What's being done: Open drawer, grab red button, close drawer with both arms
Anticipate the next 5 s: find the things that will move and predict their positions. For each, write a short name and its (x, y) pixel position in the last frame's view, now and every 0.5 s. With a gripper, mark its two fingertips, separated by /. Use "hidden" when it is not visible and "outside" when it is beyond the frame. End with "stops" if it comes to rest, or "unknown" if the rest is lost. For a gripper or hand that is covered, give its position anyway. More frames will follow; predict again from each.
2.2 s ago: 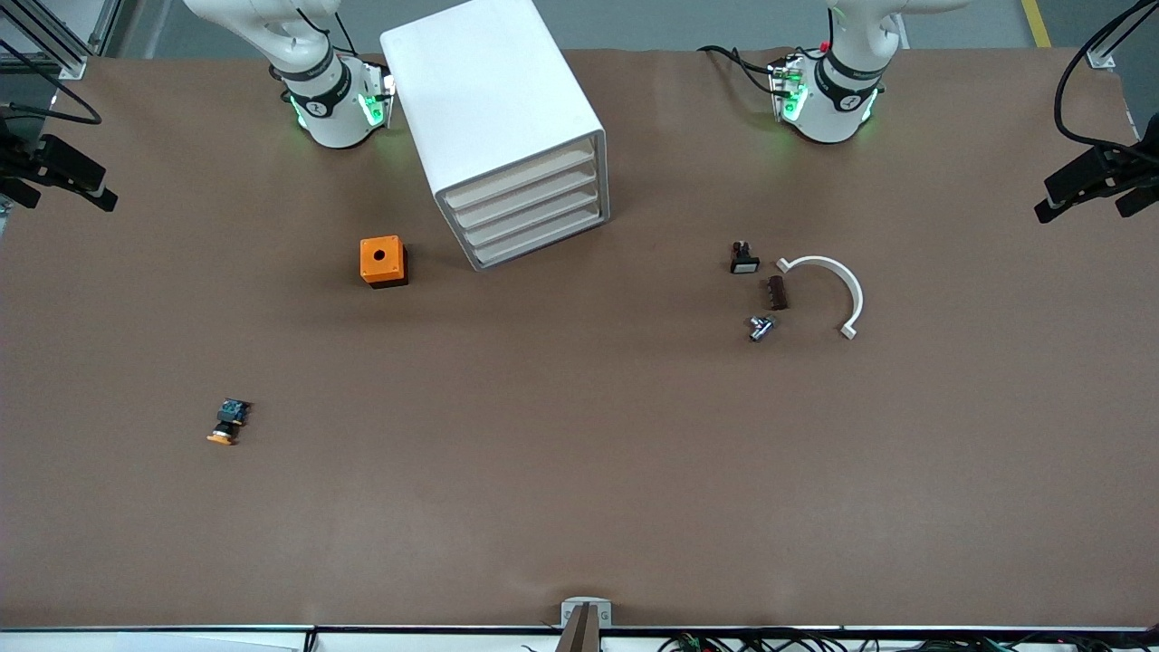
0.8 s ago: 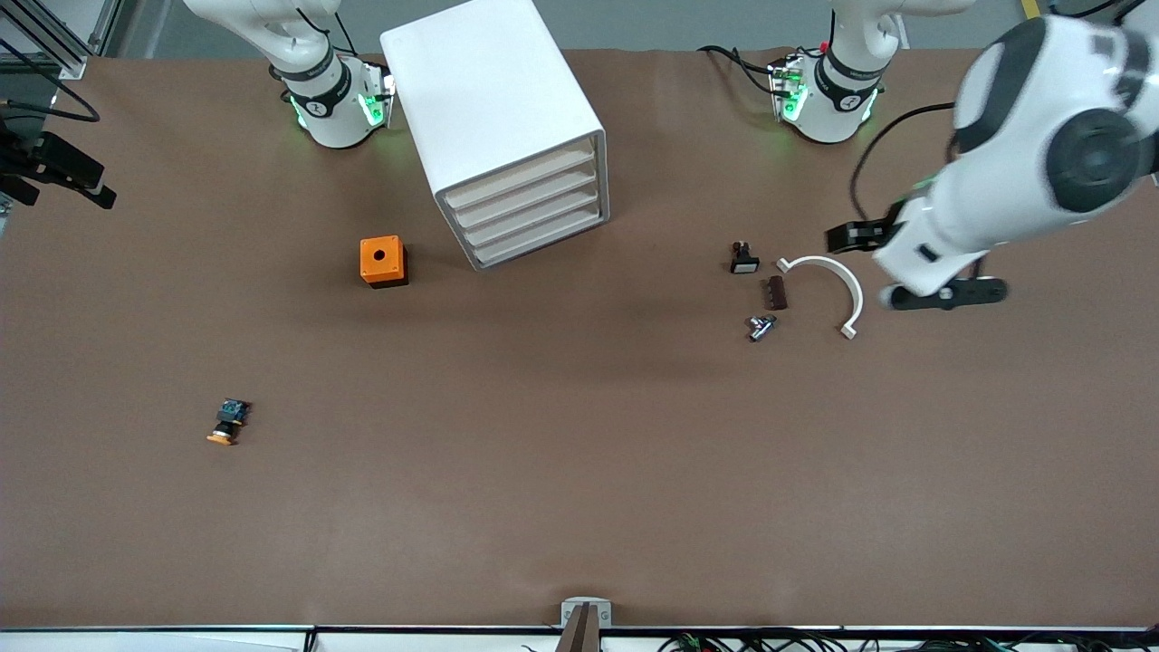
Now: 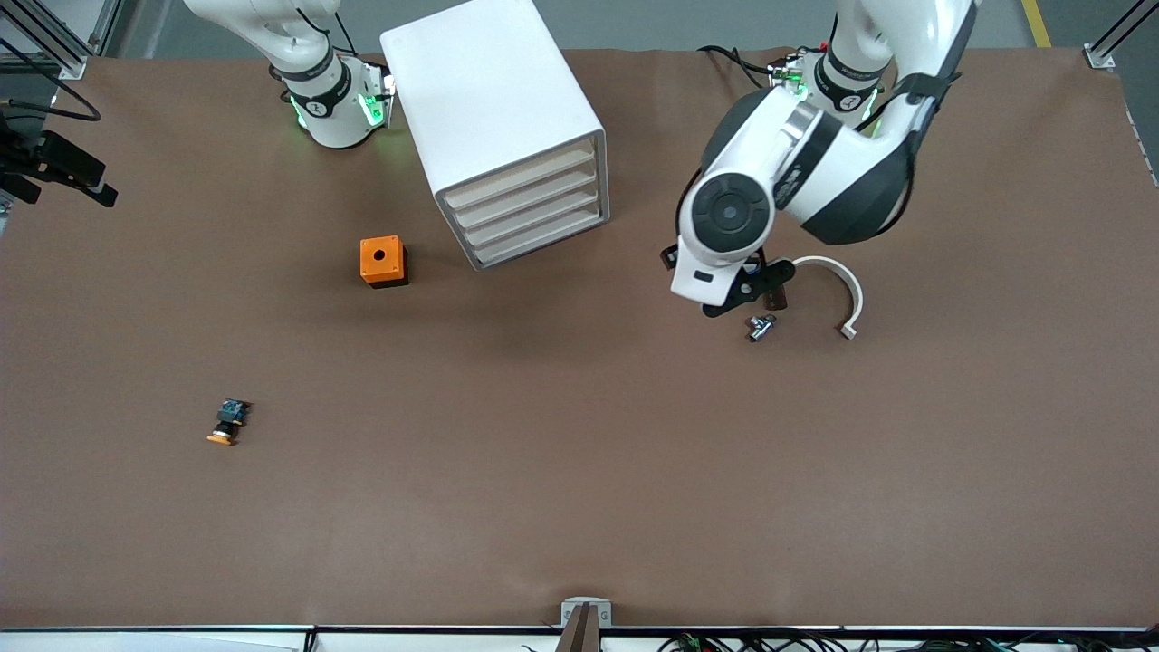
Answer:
white drawer: (503, 141) (503, 141) (503, 141) (503, 141) (503, 141) (503, 141) (503, 141) (503, 141) (503, 141) (511, 157) (526, 188)
robot's left gripper: (685, 253)/(737, 225) (638, 283)/(670, 241) (598, 271)/(620, 225) (576, 258)/(581, 212) (575, 232)/(576, 200) (576, 204)/(577, 183) (572, 188)/(572, 173) (569, 171)/(569, 164) (568, 167)/(568, 163) (576, 183)/(576, 180) (588, 203)/(588, 200)
robot's right gripper: (41, 198)/(112, 201) (40, 194)/(111, 198) (68, 231)/(136, 234) (76, 261)/(144, 264) (118, 261)/(182, 272) (242, 240)/(297, 270) (344, 226)/(391, 265) (363, 228)/(408, 267) (368, 226)/(413, 265) (371, 225)/(417, 264) (389, 227)/(432, 267)

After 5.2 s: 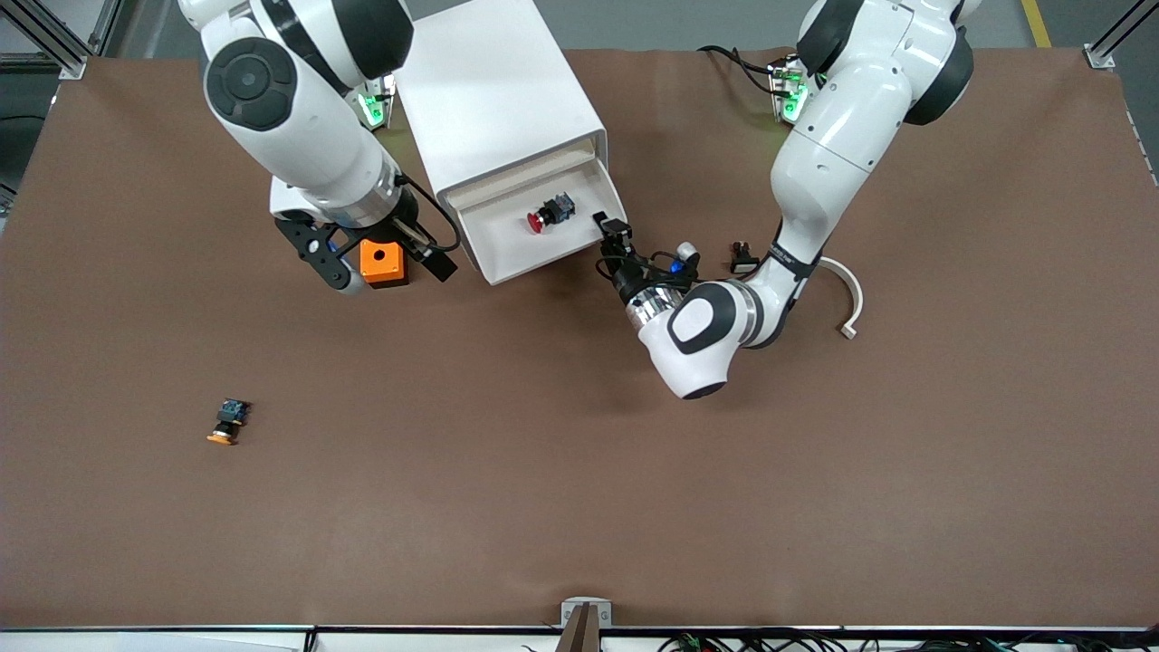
white drawer: (532, 203) (535, 210) (539, 217) stops
red push button: (551, 214) (554, 220) (557, 227) (560, 234) (560, 234) (560, 234) (560, 234) (560, 234) (544, 251) (453, 296) (379, 343)
robot's left gripper: (596, 217)/(597, 214) (609, 236)/(609, 232) (606, 244)/(608, 227) (597, 279)/(613, 240) (597, 301)/(630, 258) (617, 299)/(658, 261) (620, 330)/(664, 298) (618, 352)/(664, 325) (614, 363)/(662, 339) (600, 352)/(648, 332) (589, 345)/(635, 319)
robot's right gripper: (407, 229)/(449, 270) (455, 228)/(496, 268) (505, 225)/(542, 266) (525, 218)/(558, 259) (547, 215)/(578, 255) (549, 210)/(581, 249) (554, 212)/(584, 249) (562, 222)/(579, 243) (551, 231)/(565, 249) (473, 267)/(494, 283) (339, 327)/(364, 336)

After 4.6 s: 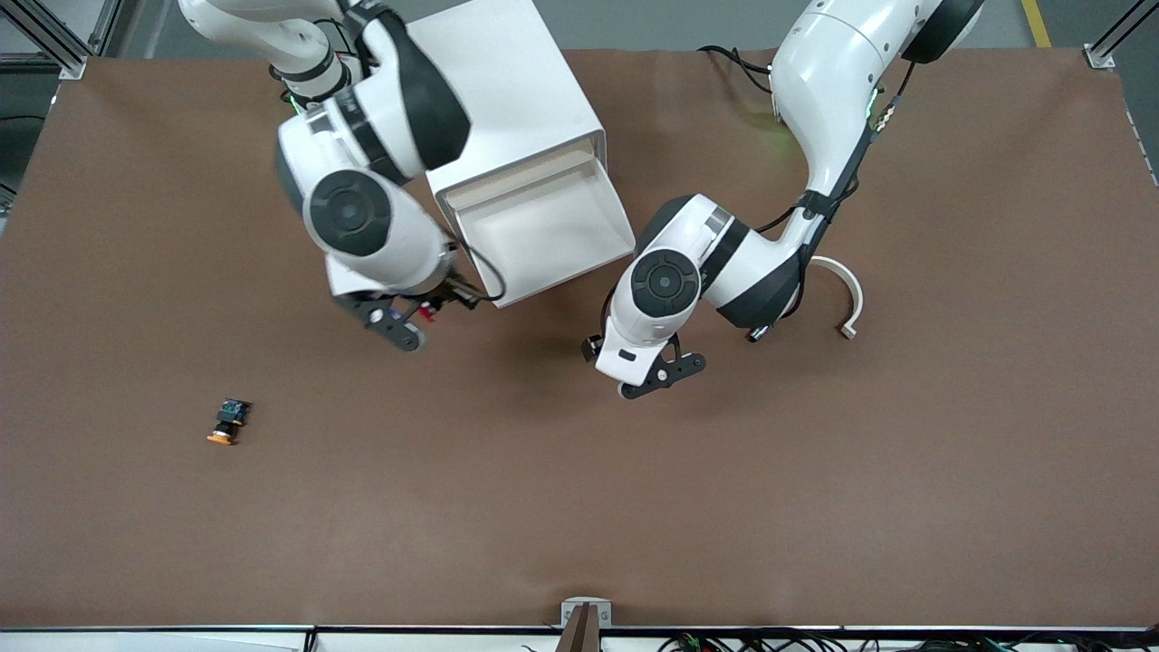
white drawer: (541, 225) (541, 225) (541, 225) (538, 217) (530, 201) (518, 173) (506, 147) stops
red push button: (431, 306) (366, 352) (301, 399) (276, 423) (267, 435) stops
robot's left gripper: (600, 352)/(649, 332) (581, 338)/(627, 312) (552, 308)/(597, 282) (549, 297)/(594, 274) (535, 276)/(580, 255) (520, 253)/(564, 231) (513, 232)/(554, 208) (510, 227)/(551, 203) (515, 235)/(555, 210) (540, 276)/(581, 249) (614, 297)/(669, 276)
robot's right gripper: (442, 276)/(464, 291) (321, 340)/(346, 348) (292, 385)/(315, 388) (279, 408)/(300, 410) (260, 419)/(282, 420) (262, 420)/(283, 421) (260, 424)/(284, 425) (249, 418)/(296, 421) (233, 410)/(282, 412) (154, 334)/(212, 336) (106, 288)/(167, 291)

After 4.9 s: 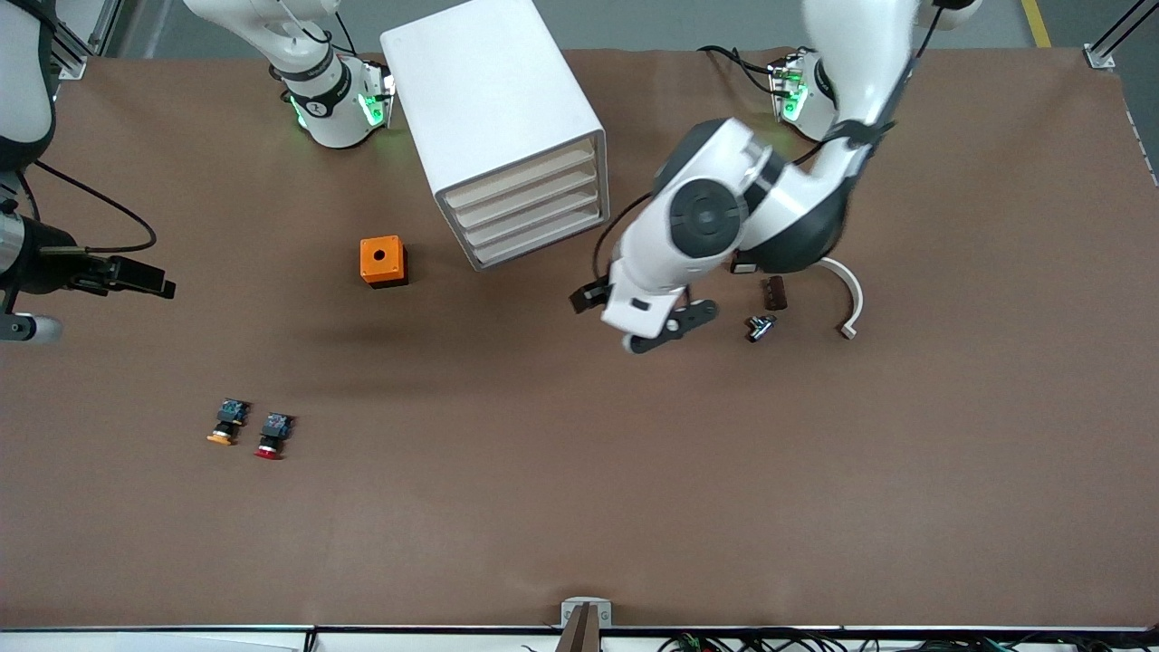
robot's left gripper: (583, 302)/(634, 278) (734, 271)/(798, 260) (857, 265)/(925, 261) (905, 247)/(974, 247) (964, 221)/(1034, 218) (1028, 207)/(1103, 202) (1028, 209)/(1105, 207) (1033, 211)/(1109, 206) (1035, 217)/(1107, 205) (1044, 227)/(1120, 218) (1045, 240)/(1122, 231)
robot's right gripper: (111, 290)/(172, 292) (73, 290)/(139, 293) (63, 269)/(127, 273) (45, 242)/(112, 245) (25, 200)/(96, 202) (31, 179)/(101, 181) (16, 181)/(91, 184) (4, 190)/(80, 194) outside/(76, 197) stops

